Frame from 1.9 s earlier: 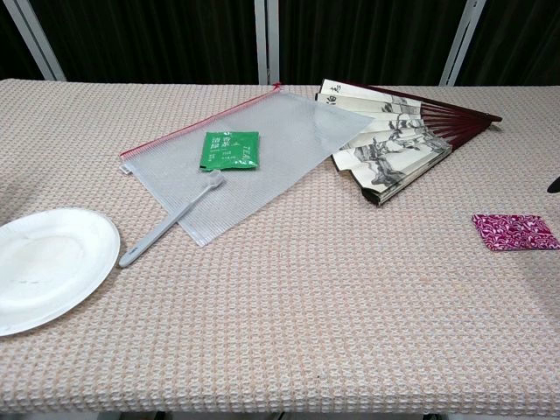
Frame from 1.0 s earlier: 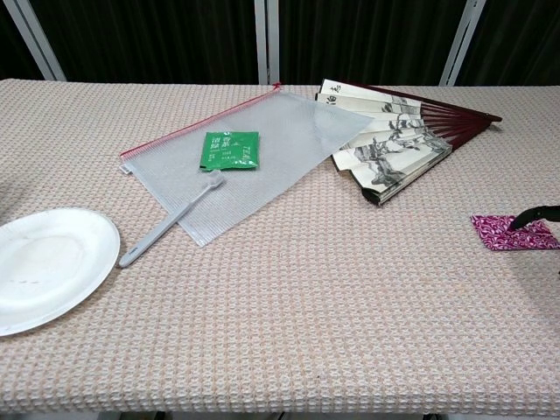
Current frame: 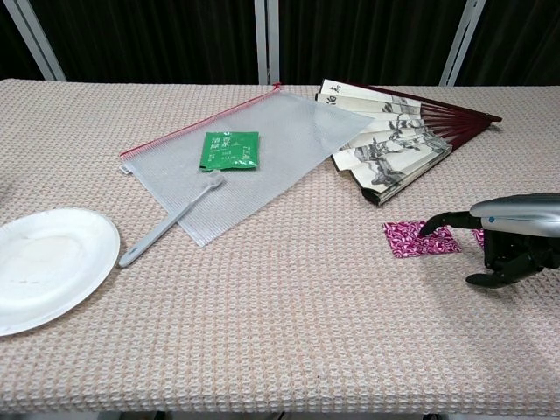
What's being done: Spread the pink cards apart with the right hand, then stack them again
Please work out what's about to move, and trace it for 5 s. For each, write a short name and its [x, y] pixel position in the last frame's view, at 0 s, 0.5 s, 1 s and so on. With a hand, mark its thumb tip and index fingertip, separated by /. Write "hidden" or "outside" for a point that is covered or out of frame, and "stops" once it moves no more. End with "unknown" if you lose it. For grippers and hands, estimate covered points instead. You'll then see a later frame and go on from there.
pink patterned card: [422, 238] [409, 241] stops
pink patterned card: [513, 233] [513, 233] [513, 233] [518, 260] [527, 289] [529, 295] stops
pink patterned card: hidden hidden [517, 233] [519, 232] [520, 233] [520, 233] [520, 233] [519, 232] [516, 232] [509, 224] [473, 215]
right robot hand: [466, 279]/[418, 236] [507, 255]/[458, 207] [551, 270]/[508, 225] [558, 301]/[526, 256] [558, 328]/[540, 282] outside outside [544, 248]/[522, 197] [533, 252]/[513, 209] [524, 245]/[511, 210] [491, 233]/[480, 202]

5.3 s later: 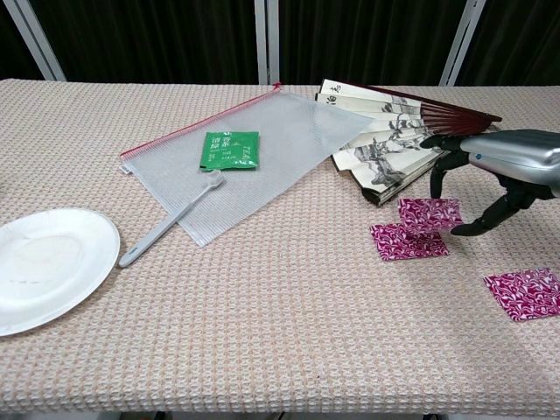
pink patterned card: [529, 295] [529, 295] [529, 295] [529, 295] [529, 295] [529, 295] [529, 295] [529, 295] [529, 295] [532, 292] [502, 261]
pink patterned card: [431, 215] [417, 234] [412, 236] stops
right robot hand: [451, 232]/[435, 199] [434, 249]/[423, 216] [429, 251]/[416, 218] [430, 252]/[412, 213] [454, 258]/[428, 215] [540, 287]/[500, 234] [557, 313]/[511, 256] [554, 320]/[507, 262] [554, 322]/[512, 270] [551, 315]/[519, 269] [519, 283]/[495, 240]

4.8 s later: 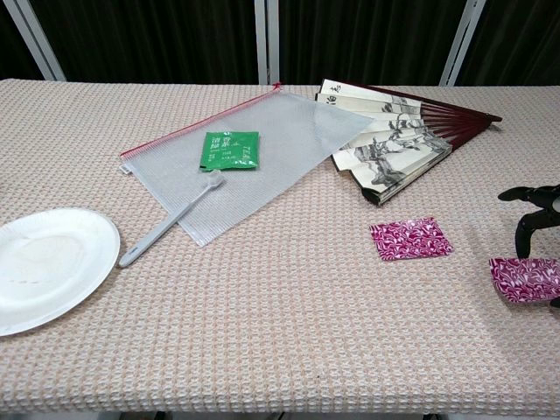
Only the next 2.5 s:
pink patterned card: [531, 280] [458, 233] [415, 234] [404, 239] stops
right robot hand: [549, 303]/[522, 258] [473, 254]/[454, 213] [427, 252]/[412, 216] [414, 257]/[399, 218] [417, 257]/[396, 211] [424, 255]/[397, 201]

